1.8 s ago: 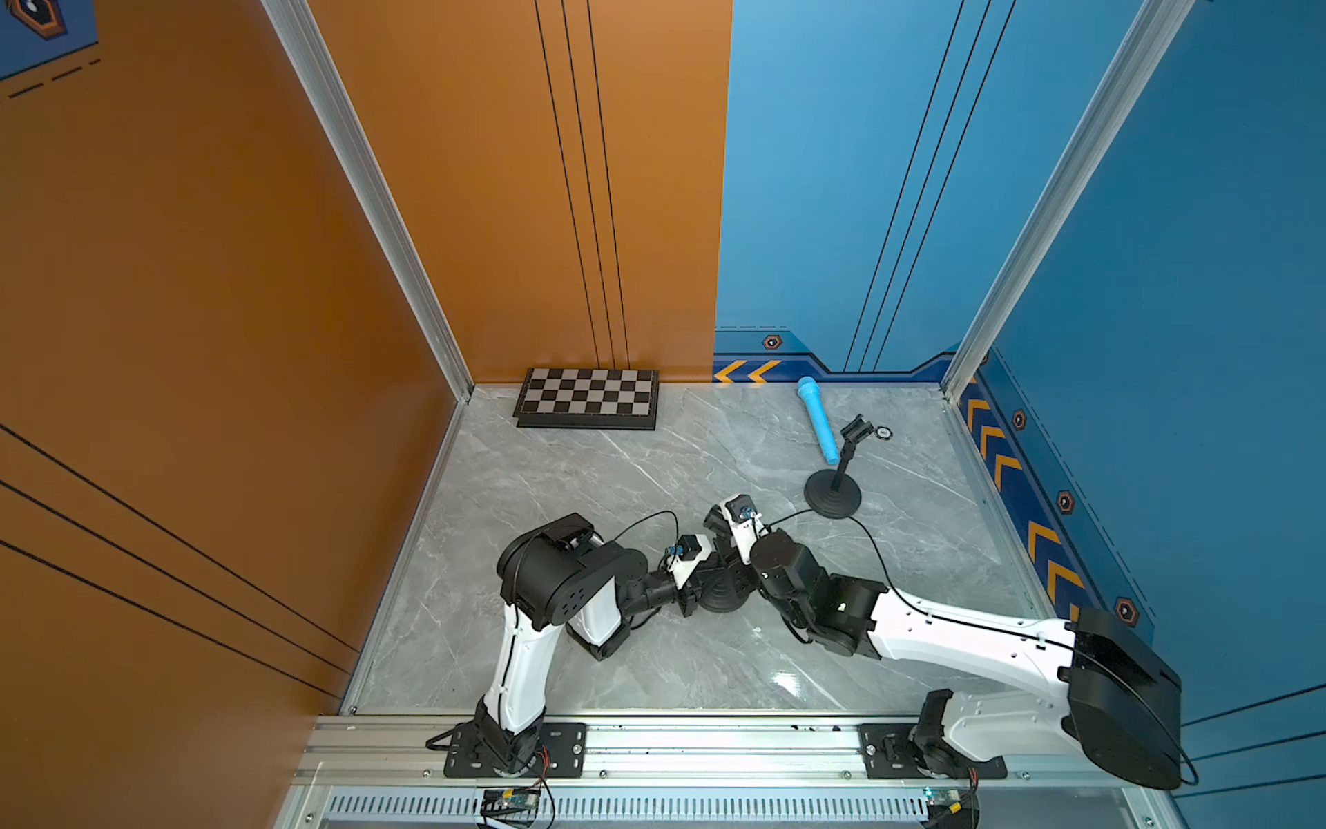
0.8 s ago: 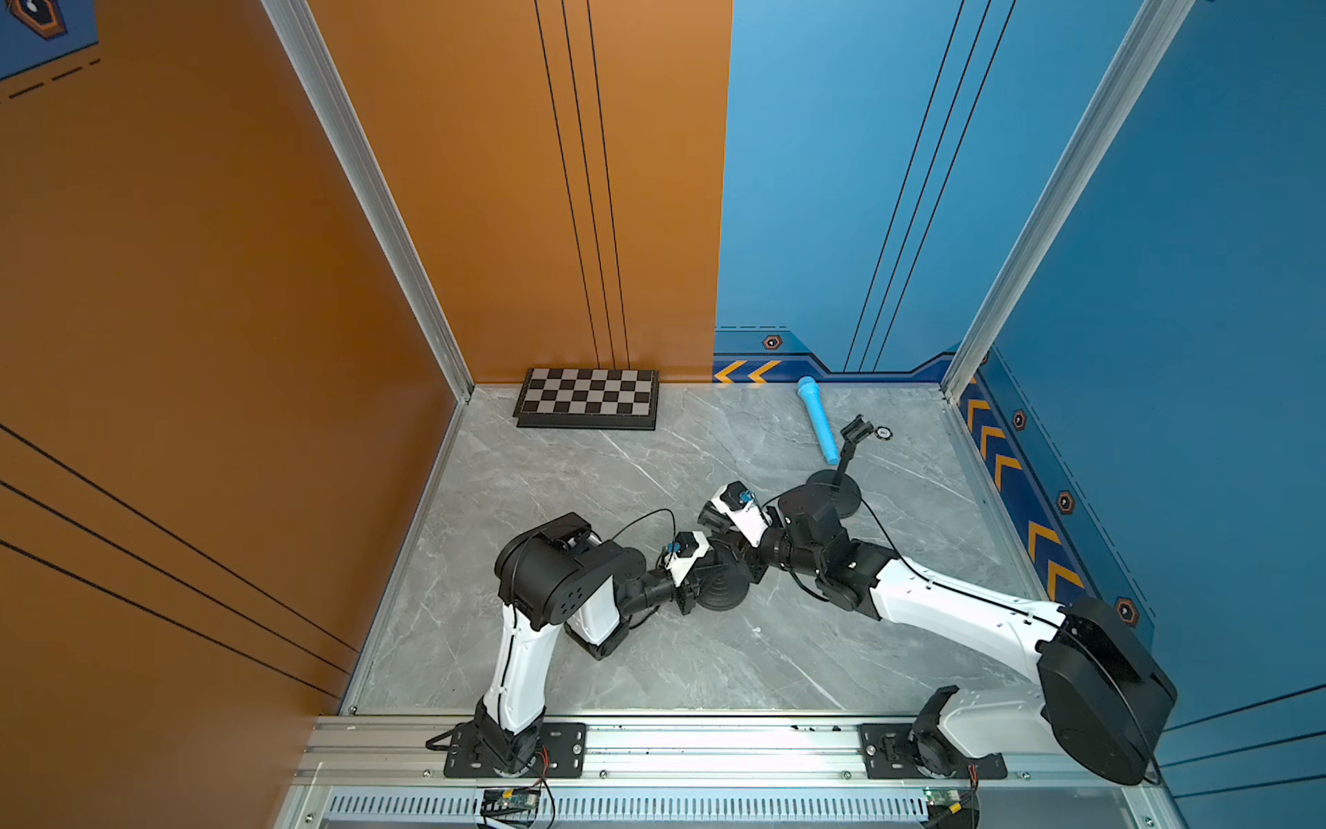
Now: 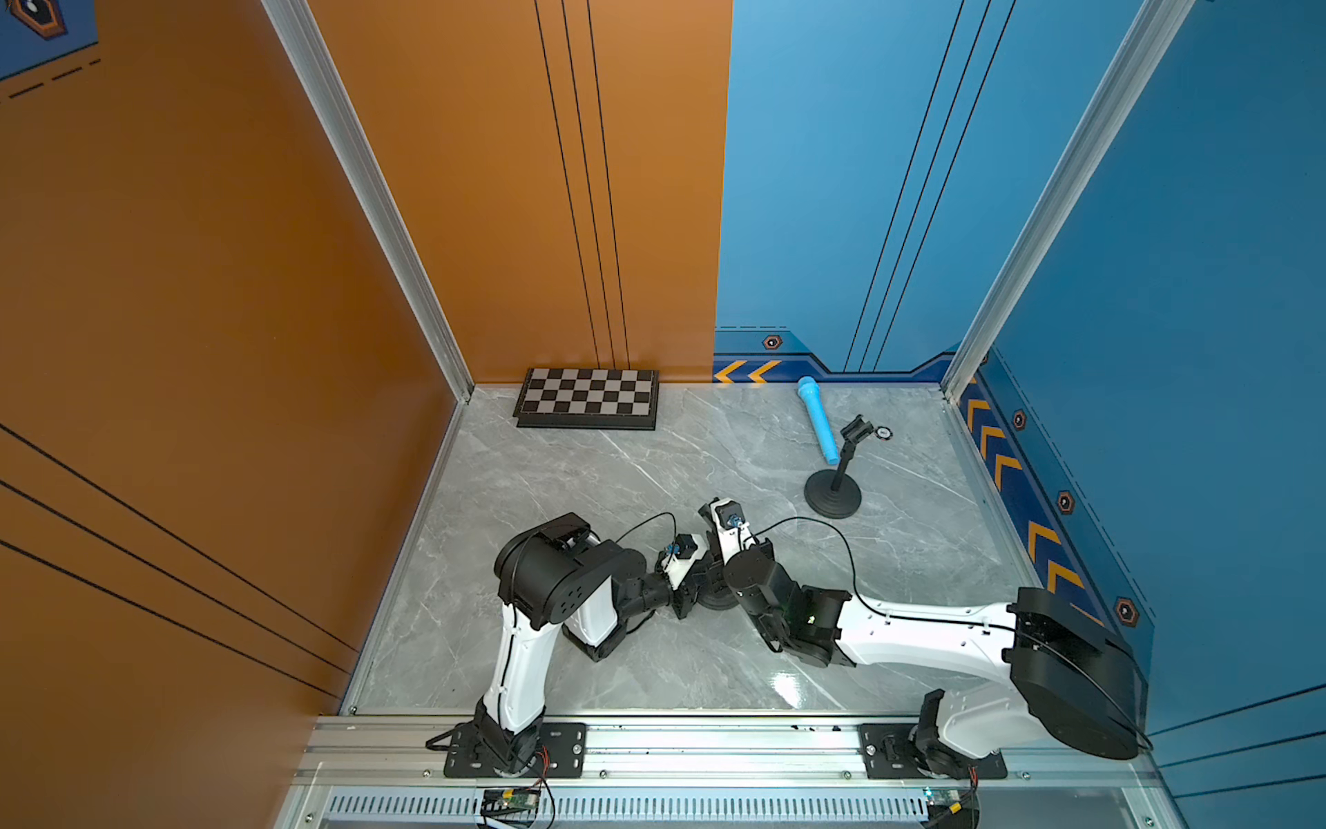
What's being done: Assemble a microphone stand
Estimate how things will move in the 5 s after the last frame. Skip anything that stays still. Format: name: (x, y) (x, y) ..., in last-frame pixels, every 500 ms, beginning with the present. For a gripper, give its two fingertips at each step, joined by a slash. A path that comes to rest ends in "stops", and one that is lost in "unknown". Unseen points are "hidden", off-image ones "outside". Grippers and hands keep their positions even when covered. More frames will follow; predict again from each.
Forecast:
robot's right gripper: (710, 533)/(723, 528) (710, 534)/(727, 516) (713, 560)/(727, 537) (701, 536)/(715, 517) (697, 522)/(704, 512) (701, 520)/(714, 514) (701, 522)/(721, 507) (714, 532)/(728, 512) (700, 521)/(705, 510) (699, 519)/(709, 510) (709, 512)/(721, 508)

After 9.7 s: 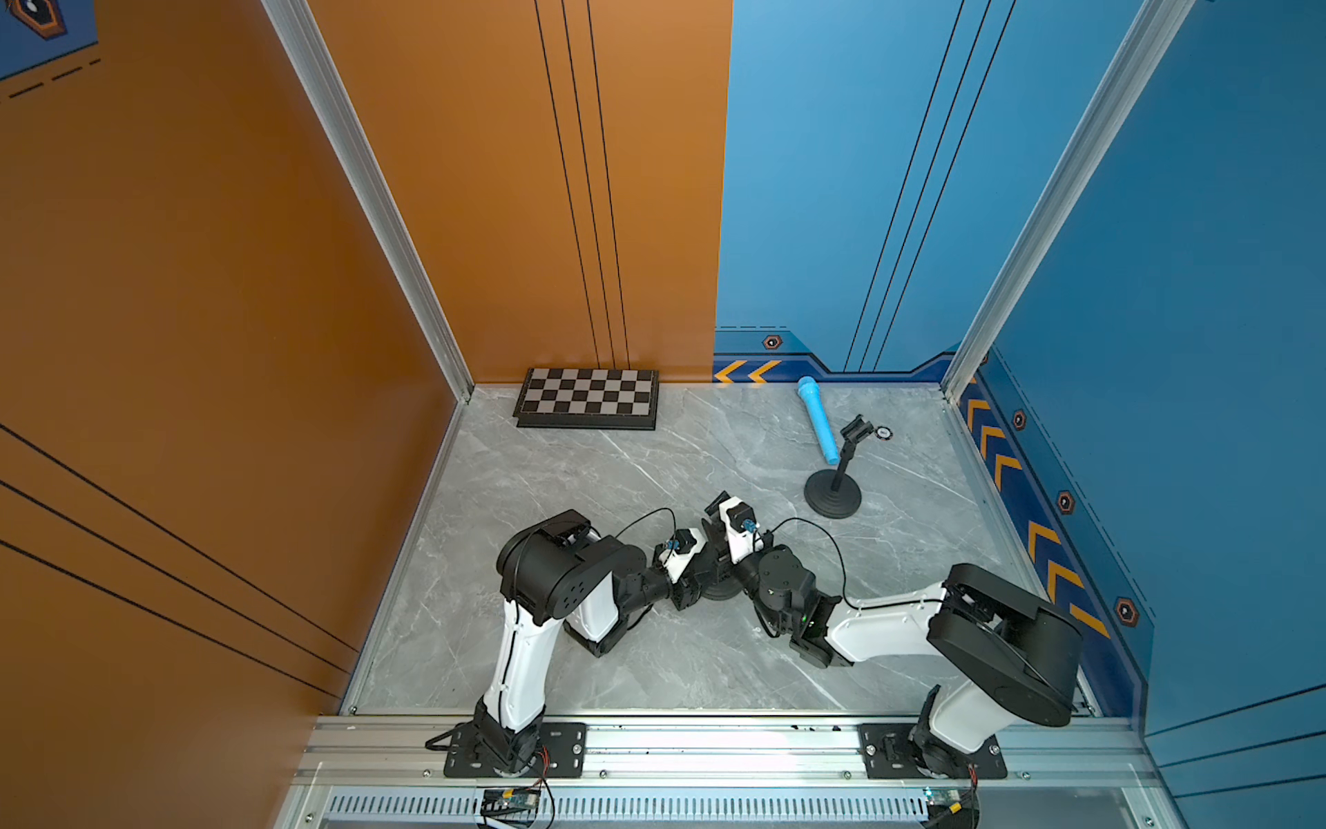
robot's right gripper: (705, 520)/(719, 513) (711, 530)/(727, 507) (705, 526)/(708, 515) (702, 528)/(711, 519) (704, 522)/(721, 511) (711, 524)/(723, 504) (706, 522)/(711, 513) (718, 525)/(729, 520) (723, 518)/(735, 514) (721, 520)/(742, 511) (747, 547)/(760, 522)

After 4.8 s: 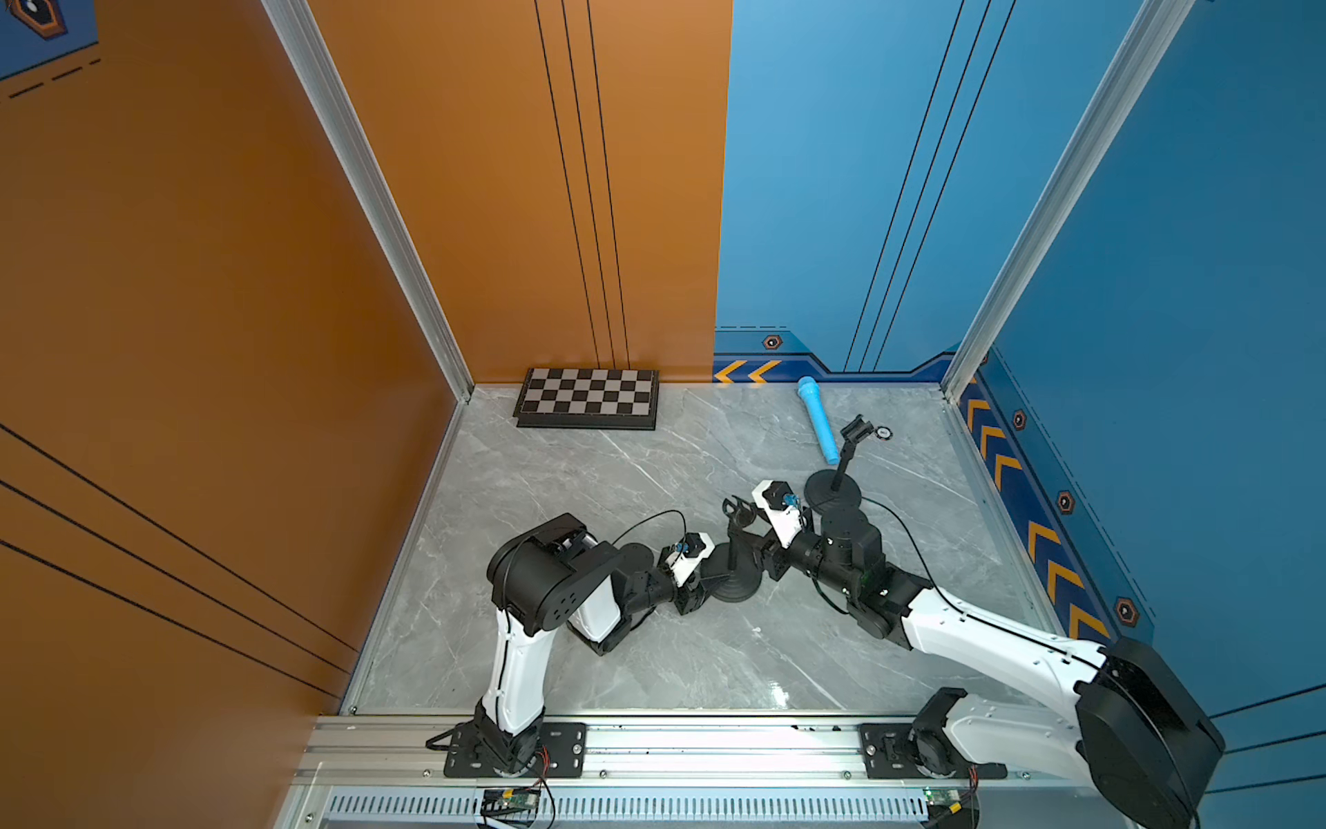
robot's right gripper: (730, 530)/(751, 507) (740, 555)/(748, 528) (728, 544)/(735, 519) (723, 532)/(729, 522) (727, 523)/(738, 518) (738, 528)/(756, 505) (720, 534)/(725, 521) (717, 534)/(724, 523) (715, 528)/(728, 520) (726, 540)/(740, 514) (719, 548)/(725, 526)

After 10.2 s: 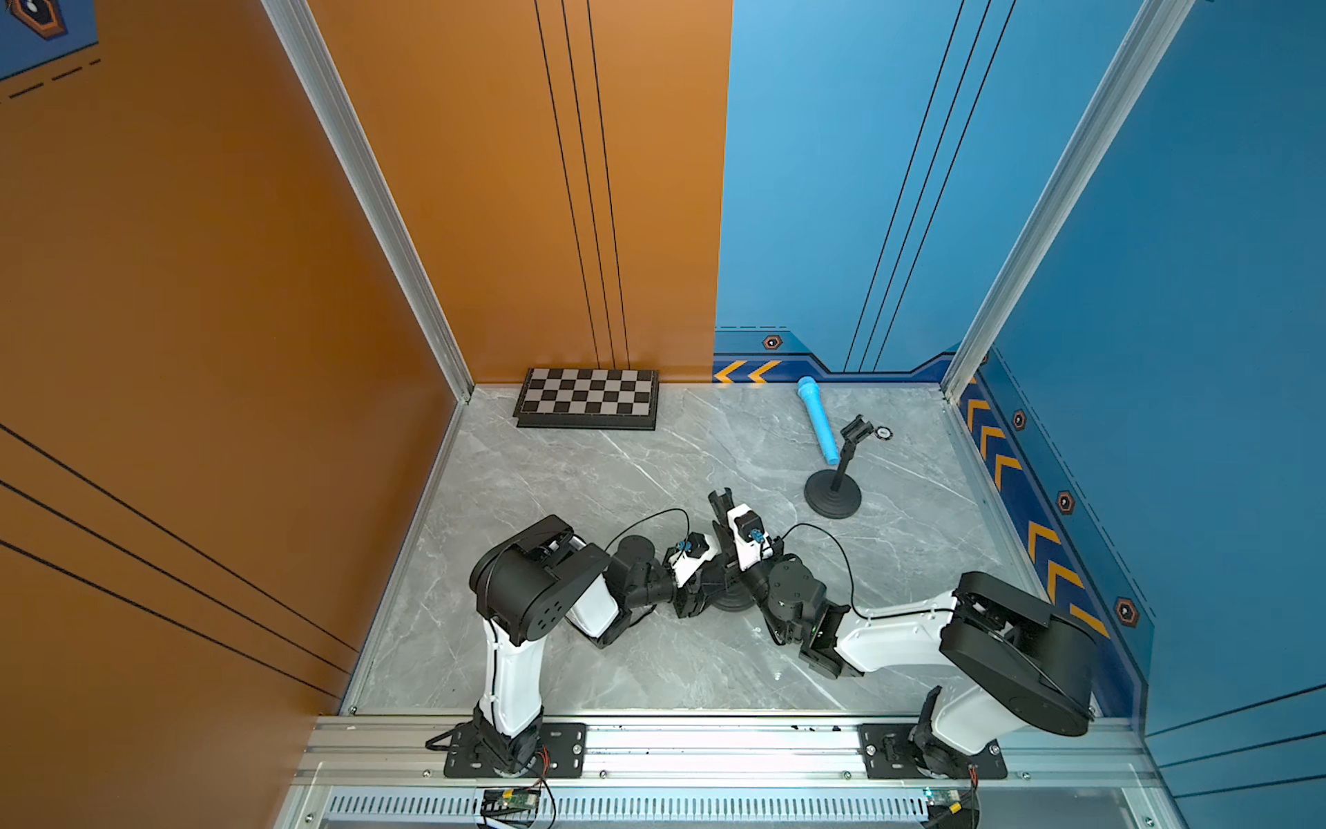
robot's right gripper: (717, 522)/(728, 516) (709, 517)/(721, 511) (711, 542)/(732, 524) (728, 561)/(737, 534) (718, 541)/(723, 521) (716, 538)/(722, 527) (722, 528)/(734, 522) (735, 546)/(752, 522) (722, 537)/(726, 529) stops

